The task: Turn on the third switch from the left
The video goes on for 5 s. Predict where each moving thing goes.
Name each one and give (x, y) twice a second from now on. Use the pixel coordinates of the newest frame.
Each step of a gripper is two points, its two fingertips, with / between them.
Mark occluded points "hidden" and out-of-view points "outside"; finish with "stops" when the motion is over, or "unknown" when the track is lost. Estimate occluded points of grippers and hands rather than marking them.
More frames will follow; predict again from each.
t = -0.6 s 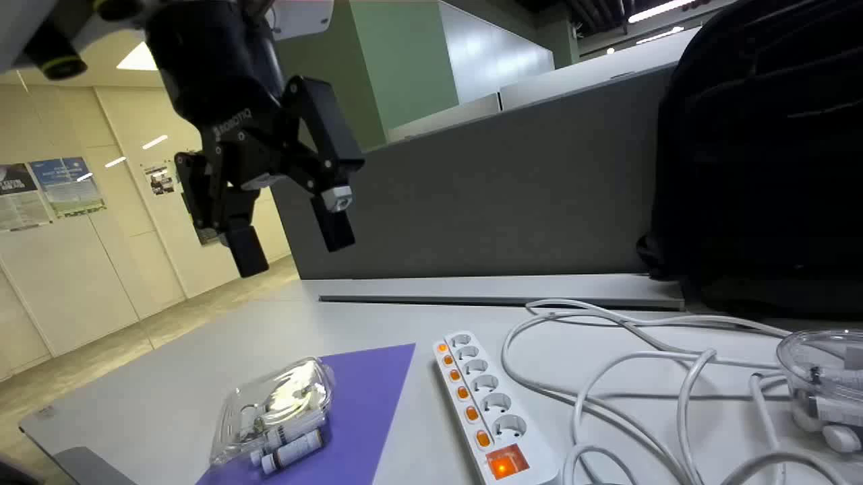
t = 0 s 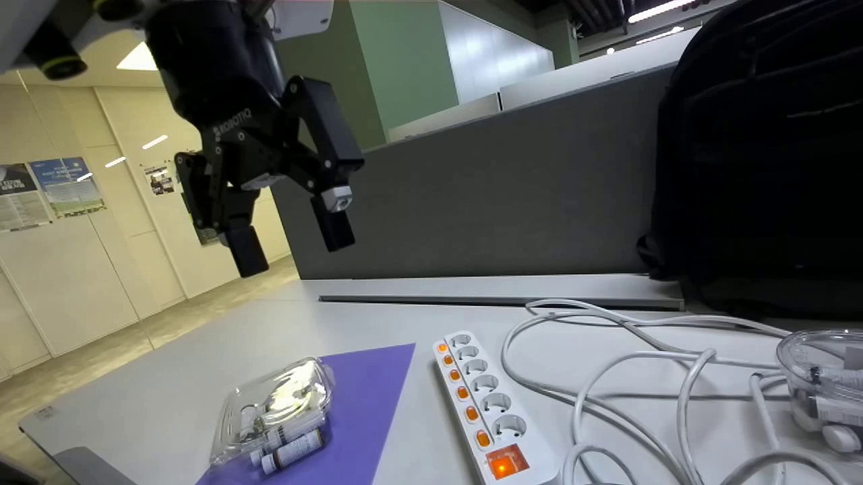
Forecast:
gripper: (342, 247)/(261, 271) (345, 245)/(264, 269) (404, 216)/(346, 237) (458, 225)/(439, 230) (474, 258)/(473, 258) (479, 320)/(478, 320) (470, 336)/(470, 336) (476, 340)/(476, 340) (467, 355)/(466, 355) (463, 365)/(462, 365) (457, 374)/(457, 374)

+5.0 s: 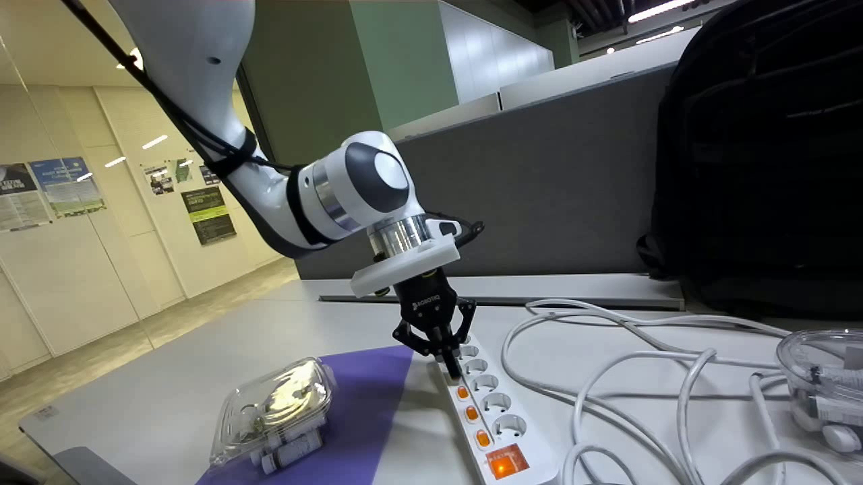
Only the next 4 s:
white power strip with orange switches: (492, 415) (491, 414) (491, 412) (491, 411) (491, 410) (492, 402) (489, 388) (484, 385) (481, 383)
gripper: (457, 374)/(457, 374) (458, 374)/(458, 374) (458, 371)/(457, 372) (457, 370)/(457, 370) (458, 369)/(457, 370) (461, 359)/(460, 359) (460, 346)/(459, 346) (440, 340)/(440, 340) unknown

